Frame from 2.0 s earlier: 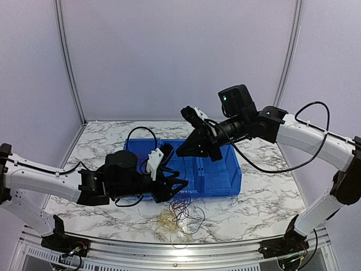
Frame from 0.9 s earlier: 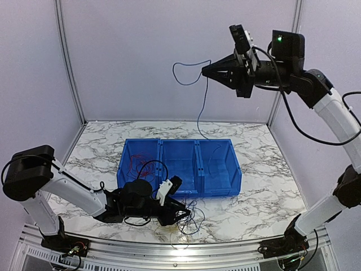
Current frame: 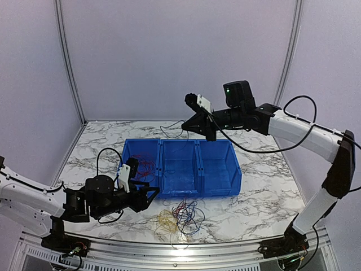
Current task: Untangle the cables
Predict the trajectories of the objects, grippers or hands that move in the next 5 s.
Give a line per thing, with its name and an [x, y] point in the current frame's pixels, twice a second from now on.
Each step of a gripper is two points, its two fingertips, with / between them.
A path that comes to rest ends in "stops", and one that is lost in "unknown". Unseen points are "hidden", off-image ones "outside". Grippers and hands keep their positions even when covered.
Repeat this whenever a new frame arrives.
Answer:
blue cable: [175, 154] [178, 168] [178, 171] stops
blue cable: [190, 219] [190, 219] [190, 219] [190, 219] [190, 219] [190, 220] [190, 217] [190, 213] [191, 171] [203, 147] [194, 154]
robot's left gripper: [149, 185]/[159, 190] [143, 182]/[154, 187] [143, 186]/[155, 192] [164, 208]/[174, 218] [168, 208]/[175, 215] [149, 195]/[160, 204] [155, 200]/[165, 210] [182, 200]/[189, 209] [191, 215]/[194, 220] [190, 214]/[193, 220] [179, 188]/[189, 199]
robot's right gripper: [183, 127]/[183, 127] [183, 152]/[184, 148] [191, 150]/[193, 141] [197, 213]/[193, 202] [193, 214]/[189, 203] [187, 218]/[183, 208] [180, 208]/[180, 208] [178, 190]/[178, 190] [196, 109]/[196, 109] [217, 64]/[217, 64] [203, 105]/[203, 105]

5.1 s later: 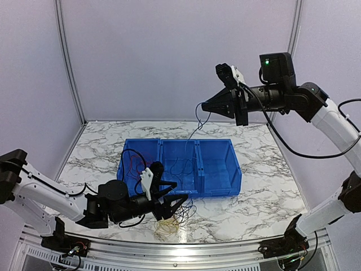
blue cable: [192, 156] [207, 136] [221, 115] [234, 94] [247, 73] [259, 52] [235, 79] [211, 107] [201, 125] [190, 143] [182, 160]
blue cable: [183, 211] [182, 212] [182, 213] [177, 212] [172, 212] [167, 211] stops
red cable: [180, 209] [180, 210] [179, 211] [174, 209] [170, 208] [165, 207] stops
yellow cable: [168, 226] [167, 227] [167, 228] [159, 227] [151, 226] [143, 225] [145, 224] [148, 222] [146, 222] stops
robot's left gripper: [176, 185]/[187, 196] [185, 188]/[195, 203] [182, 217]/[191, 229] [182, 219]/[188, 226] [163, 221]/[164, 222] [145, 216]/[147, 217] [150, 212]/[159, 218] [150, 212]/[159, 219] [150, 212]/[158, 218] [146, 212]/[155, 218] [146, 211]/[155, 217]
robot's right gripper: [203, 107]/[203, 107] [209, 94]/[209, 94] [240, 30]/[241, 30] [262, 2]/[262, 2] [259, 6]/[259, 6] [265, 3]/[265, 3] [236, 30]/[236, 30] [211, 62]/[211, 62] [197, 57]/[197, 57] [186, 98]/[186, 98] [180, 131]/[180, 131]

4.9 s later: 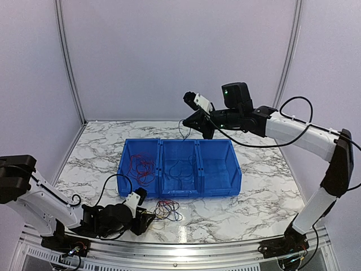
blue cable: [182, 158] [181, 171] stops
blue cable: [169, 212] [169, 212] [169, 212] [169, 212] [167, 213] [166, 213] [170, 207] [177, 178] [186, 125] [187, 111] [198, 111]
red cable: [167, 208] [167, 208] [167, 208] [167, 208] [165, 209] [165, 210] [171, 212] stops
robot's left gripper: [146, 211]/[155, 217] [145, 208]/[154, 214] [138, 195]/[149, 201] [130, 195]/[144, 201] [133, 197]/[148, 203] [138, 198]/[152, 206] [158, 194]/[172, 206] [182, 205]/[188, 212] [176, 207]/[183, 215] [169, 211]/[176, 220] [162, 212]/[168, 219]
robot's right gripper: [183, 124]/[183, 124] [178, 158]/[180, 152] [185, 145]/[188, 135] [185, 215]/[182, 203] [182, 221]/[180, 212] [176, 208]/[176, 208] [173, 188]/[173, 188] [183, 137]/[183, 137] [211, 60]/[211, 60] [216, 44]/[216, 44] [230, 38]/[230, 38]

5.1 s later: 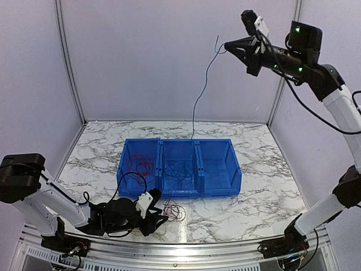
blue cable: [199, 111] [201, 123] [203, 118] [205, 119] [199, 131] [196, 161] [195, 164] [185, 132] [176, 113] [173, 148] [178, 169]
robot's left gripper: [161, 212]/[168, 218] [159, 191]/[172, 200] [174, 170]/[188, 179] [205, 160]/[217, 170] [206, 157]/[206, 157] [177, 136]/[177, 136] [169, 130]/[181, 135] [161, 152]/[172, 160] [150, 170]/[161, 177] [128, 166]/[139, 172] [124, 168]/[135, 174]
robot's right gripper: [226, 46]/[226, 46] [220, 64]/[220, 64] [224, 53]/[224, 53] [224, 56]/[224, 56] [227, 62]/[227, 62] [210, 123]/[210, 123] [196, 117]/[196, 117] [197, 66]/[197, 66] [191, 51]/[191, 51] [178, 106]/[178, 106] [177, 153]/[177, 153]

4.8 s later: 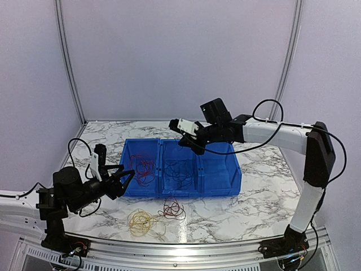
red cable: [173, 210] [173, 210] [173, 210] [173, 210] [172, 210] [158, 184] [161, 179] [167, 178] [171, 147] [174, 132] [173, 155]
robot's left gripper: [123, 167]/[134, 172] [129, 175]/[141, 181] [134, 183]/[146, 190] [136, 189]/[149, 194] [137, 188]/[149, 193] [137, 184]/[149, 194] [138, 176]/[151, 187] [149, 158]/[163, 165] [155, 162]/[162, 164] [147, 169]/[159, 173] [153, 145]/[167, 153]
robot's right gripper: [179, 144]/[179, 144] [177, 169]/[178, 161] [193, 178]/[193, 170] [187, 225]/[183, 214] [180, 218]/[180, 218] [171, 182]/[171, 182] [172, 174]/[172, 174] [169, 174]/[169, 174] [175, 128]/[175, 128] [190, 117]/[190, 117] [179, 141]/[179, 141]

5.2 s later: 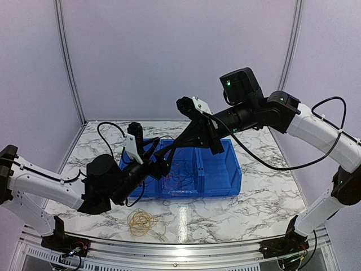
red cable: [172, 165] [193, 138] [184, 154] [176, 168] [173, 170] [175, 165] [170, 161] [146, 159] [134, 156] [131, 154] [136, 158]
robot's left gripper: [158, 139]/[175, 144] [136, 156]/[150, 156] [120, 148]/[134, 147] [145, 157]/[158, 165] [166, 163]/[178, 170] [173, 166]/[173, 166] [169, 160]/[170, 160] [141, 128]/[141, 128] [126, 122]/[126, 122] [128, 127]/[128, 127] [138, 132]/[138, 132]
robot's right gripper: [176, 144]/[176, 144] [208, 87]/[208, 87] [187, 127]/[187, 127] [177, 135]/[177, 135] [176, 137]/[176, 137] [179, 133]/[179, 133] [196, 127]/[195, 121] [218, 172]/[217, 155] [216, 177]/[218, 162] [216, 173]/[219, 158] [217, 172]/[220, 157]

